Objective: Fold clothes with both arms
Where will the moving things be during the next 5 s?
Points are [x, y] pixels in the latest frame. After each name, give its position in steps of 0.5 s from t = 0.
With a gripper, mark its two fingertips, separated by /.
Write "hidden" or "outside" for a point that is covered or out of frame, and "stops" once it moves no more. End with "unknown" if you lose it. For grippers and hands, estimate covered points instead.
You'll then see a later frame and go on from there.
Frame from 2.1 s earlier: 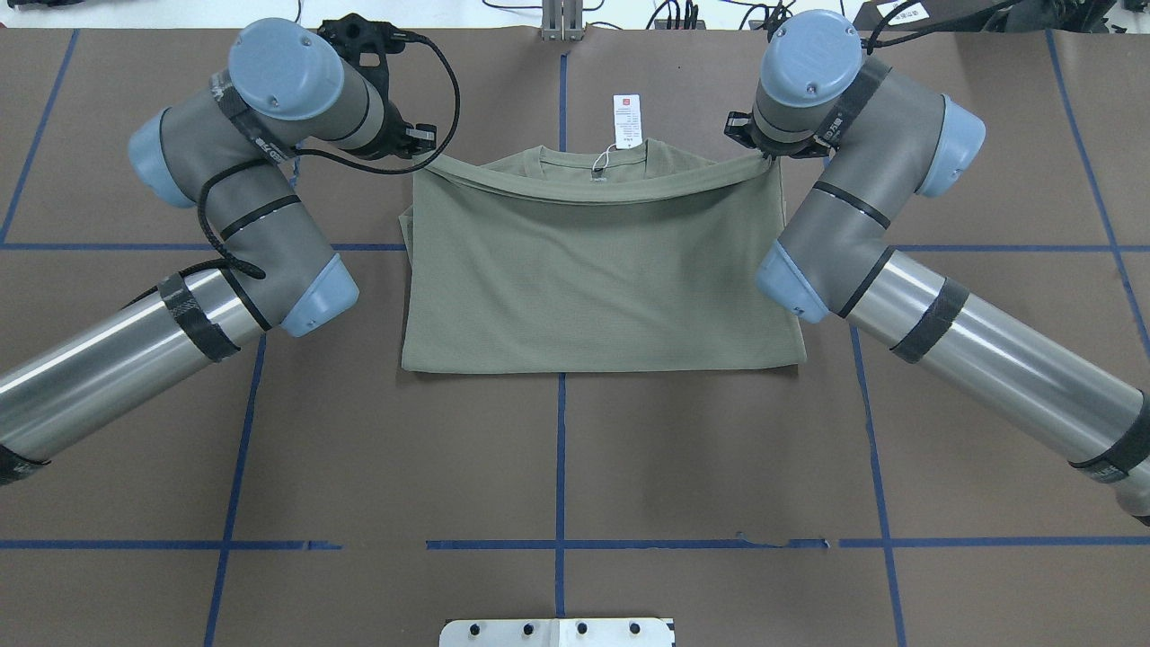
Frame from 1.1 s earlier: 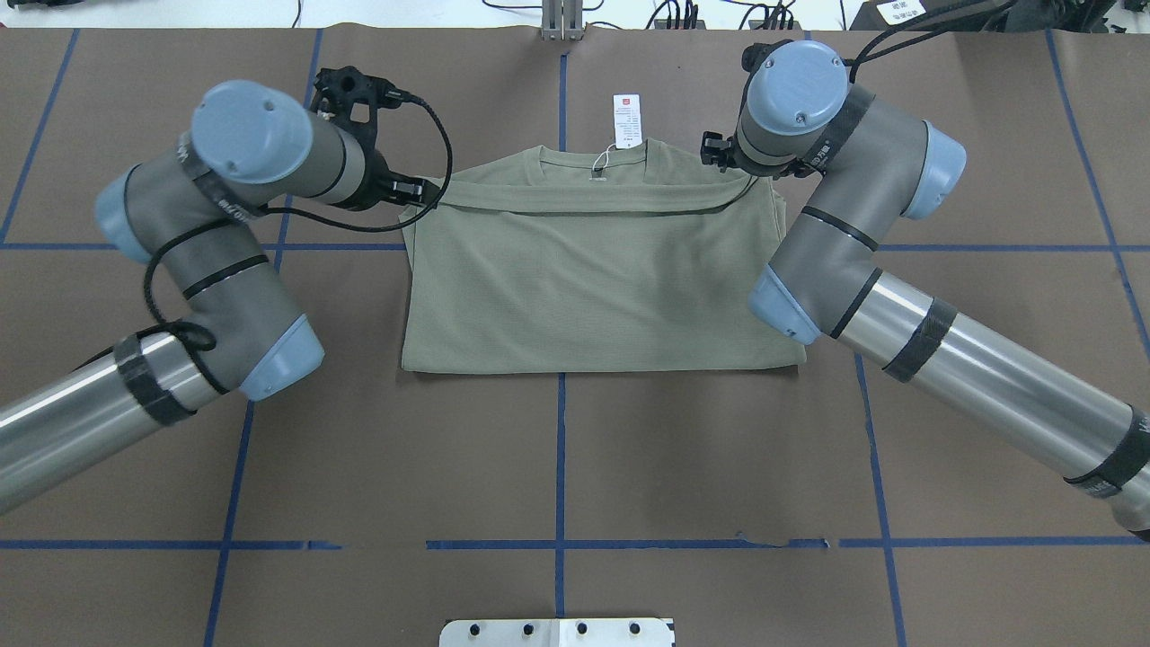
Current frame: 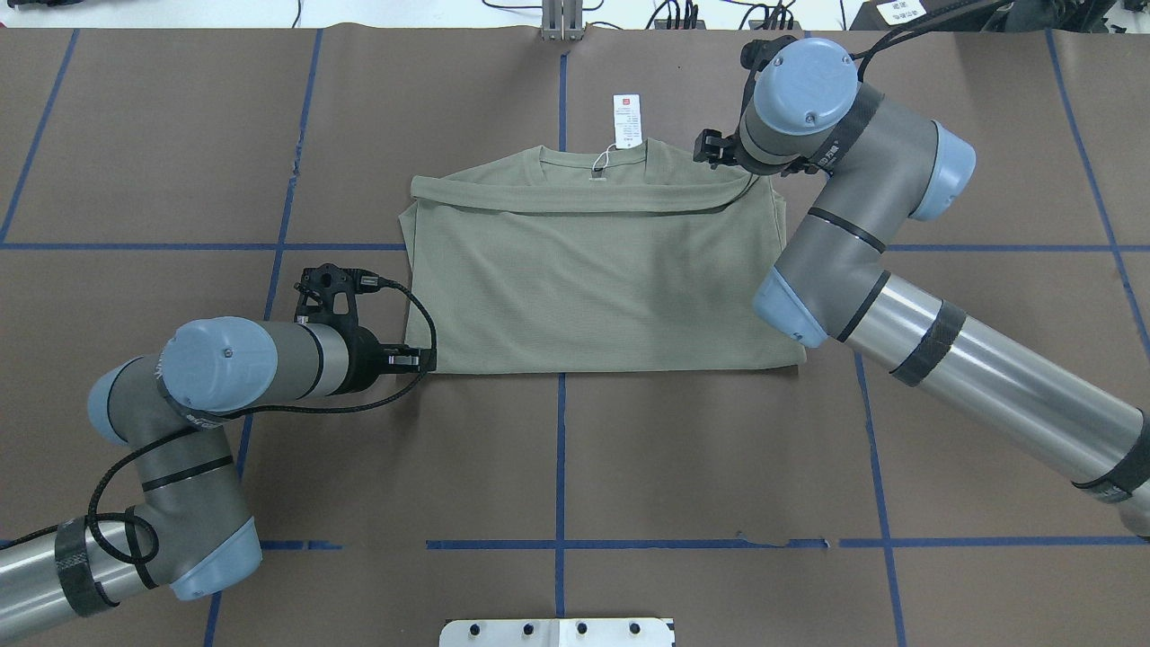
olive green T-shirt: [598, 268] [598, 268] [582, 265] [514, 249] [462, 225] [444, 216] stops
robot's left gripper: [398, 355]/[434, 357] [414, 356]/[415, 356] [377, 319]/[378, 319] [278, 175]/[280, 175] [281, 98]/[283, 99] [276, 90]/[301, 99] [254, 99]/[311, 117] [260, 107]/[316, 125] [261, 112]/[317, 130] stops
robot's right gripper: [714, 162]/[779, 169] [714, 162]/[779, 169] [714, 162]/[778, 169] [712, 163]/[776, 170] [707, 162]/[771, 170] [668, 161]/[729, 175] [585, 185]/[629, 203] [574, 234]/[607, 247] [572, 253]/[604, 265] [580, 258]/[599, 265] [593, 260]/[594, 260]

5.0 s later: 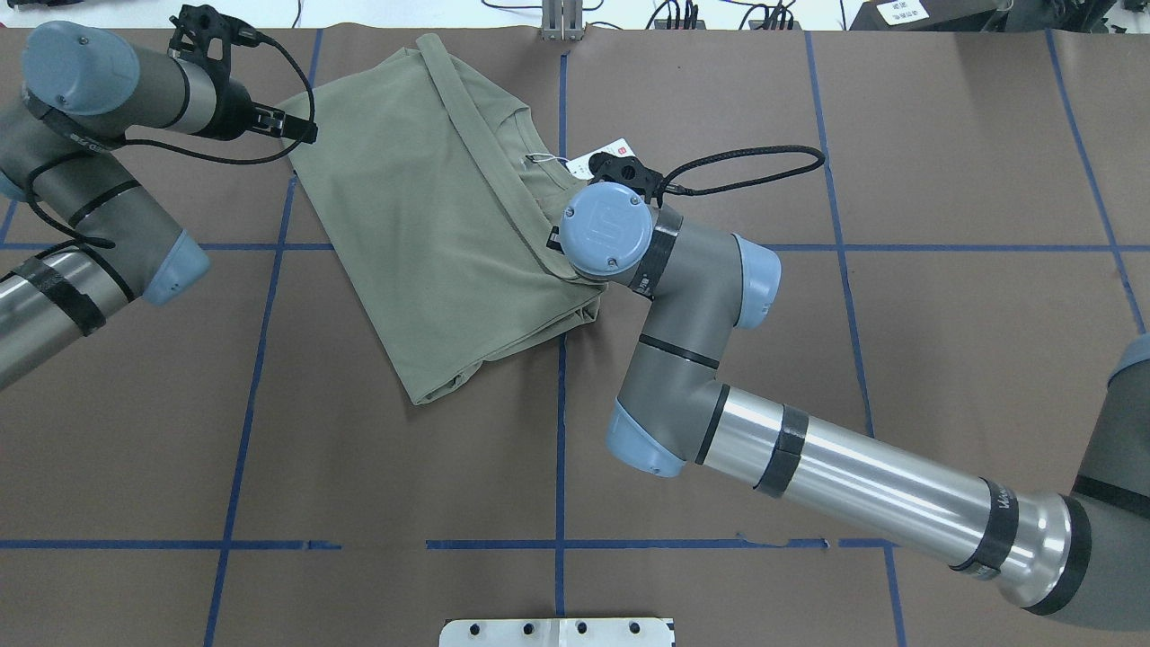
olive green T-shirt: [444, 216] [444, 216] [444, 216] [444, 216] [444, 216] [444, 216] [451, 232] [458, 248] [476, 275] [504, 314] [510, 322]
robot's left gripper: [258, 116]/[314, 134] [258, 116]/[314, 134] [258, 117]/[315, 134] [258, 117]/[315, 134] [258, 118]/[315, 134] [260, 120]/[316, 136] [261, 121]/[317, 138] [262, 122]/[318, 138] [265, 123]/[320, 139] [274, 135]/[329, 151] [279, 141]/[333, 157]
robot's right gripper: [594, 261]/[594, 261] [600, 267]/[602, 268] [591, 263]/[616, 272] [590, 264]/[612, 271] [585, 266]/[605, 272] [585, 267]/[604, 273] [593, 271]/[595, 272] [588, 282]/[589, 283] [606, 400]/[608, 401] [622, 440]/[625, 441] [602, 392]/[657, 396]

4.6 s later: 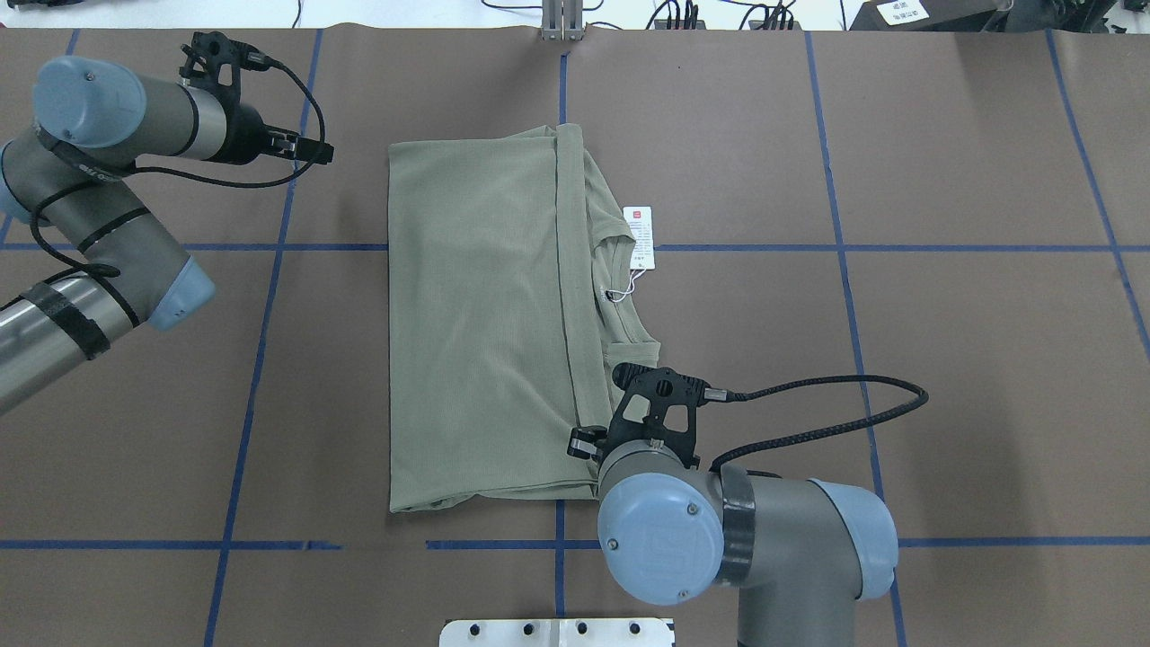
robot's left gripper: [276, 138]/[330, 153] [281, 144]/[334, 160] [268, 153]/[319, 168] stops
robot's right gripper: [621, 436]/[630, 438] [591, 381]/[652, 383] [553, 384]/[622, 371] [568, 412]/[616, 391] [572, 432]/[610, 414] [577, 444]/[609, 428] [591, 440]/[600, 436] [603, 436]/[604, 436] [650, 440]/[651, 439] [651, 456]/[660, 455] [612, 373]/[671, 361]

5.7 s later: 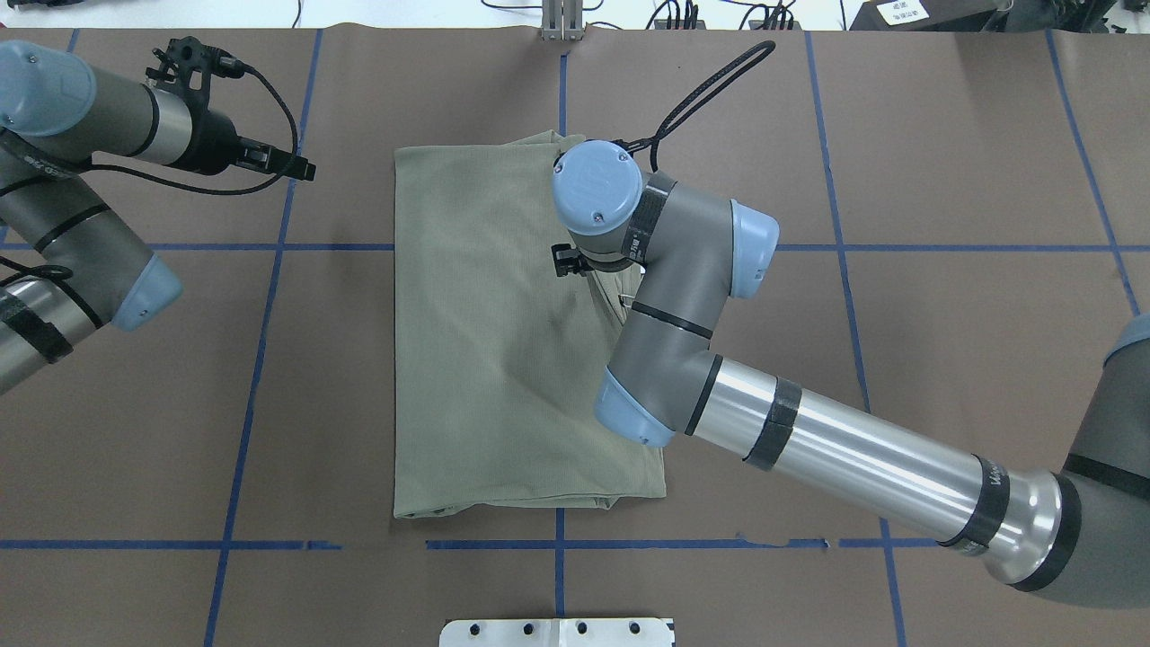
robot's left gripper: [261, 158]/[312, 173] [261, 159]/[313, 174] [261, 160]/[312, 174] [261, 159]/[313, 174] [263, 157]/[315, 171] [279, 159]/[331, 170] [285, 162]/[337, 173] stops
robot's right gripper: [584, 270]/[646, 256] [590, 280]/[651, 265] [608, 278]/[667, 261] [660, 249]/[719, 230] [652, 230]/[712, 213] [640, 215]/[701, 198] [650, 182]/[713, 171] [646, 178]/[710, 170] [585, 184]/[647, 175] [573, 203]/[631, 189] [590, 204]/[646, 186]

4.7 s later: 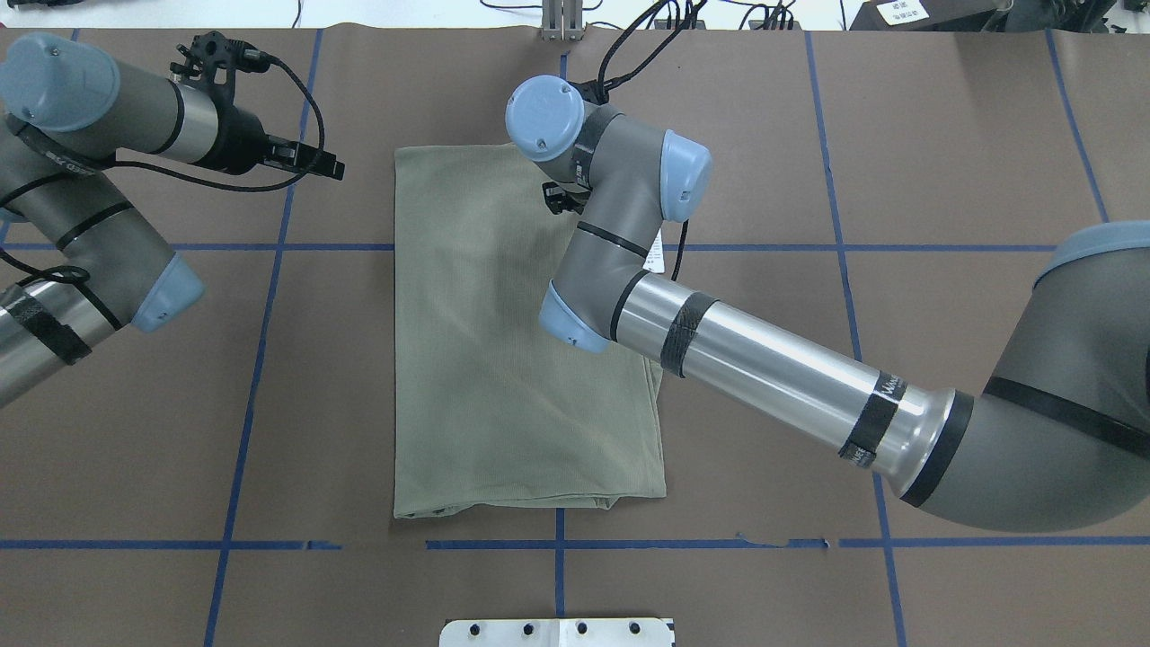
robot's left gripper: [289, 160]/[341, 172] [289, 160]/[342, 172] [294, 155]/[347, 167] [307, 174]/[367, 174] [325, 293]/[387, 275] [364, 423]/[423, 395] [376, 484]/[429, 456] [383, 517]/[437, 492] [389, 526]/[439, 503] [400, 521]/[444, 499] [399, 511]/[443, 488]
robot's right gripper: [581, 207]/[639, 192] [605, 183]/[662, 163] [637, 140]/[697, 123] [618, 157]/[684, 156] [614, 256]/[681, 272] [620, 340]/[685, 370] [622, 358]/[686, 388] [620, 362]/[685, 392] stops

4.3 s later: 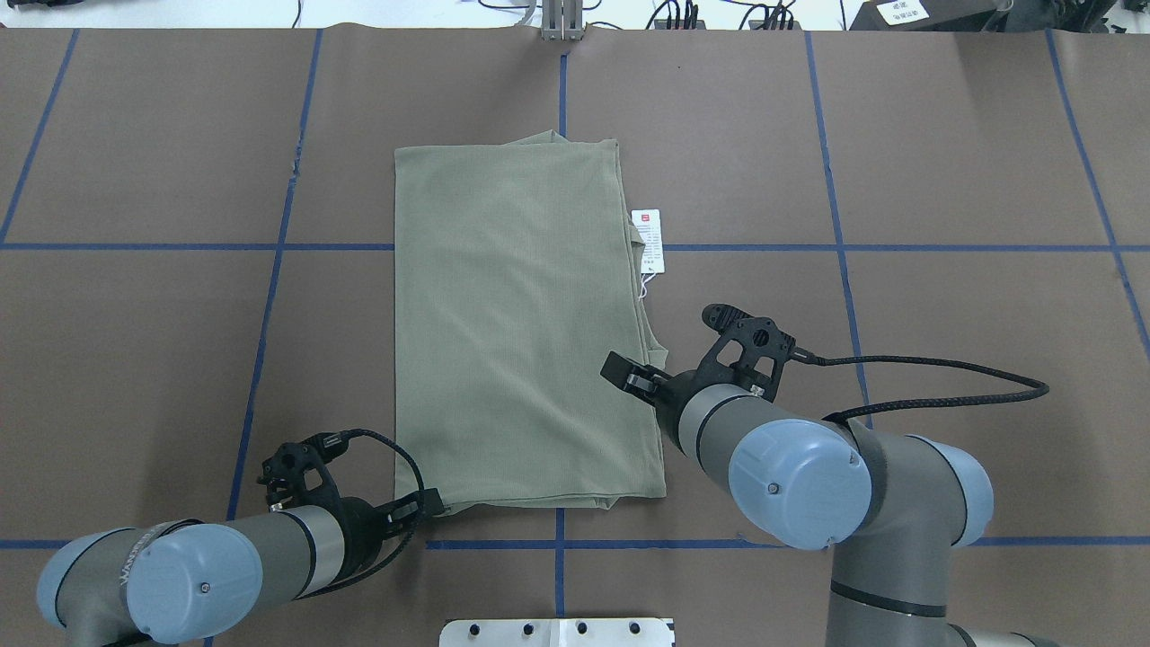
robot's left gripper: [396, 523]/[441, 503] [400, 513]/[444, 490] [397, 510]/[441, 487] [396, 511]/[440, 489] [416, 500]/[423, 496] [421, 493]/[423, 492] stops
robot's right gripper: [619, 365]/[683, 395] [617, 366]/[681, 395] [617, 367]/[681, 397] [616, 368]/[680, 397] [613, 375]/[676, 405] [607, 408]/[669, 444] [608, 433]/[668, 467] [597, 441]/[657, 474] [596, 449]/[653, 480] [601, 452]/[640, 475] [611, 457]/[617, 460]

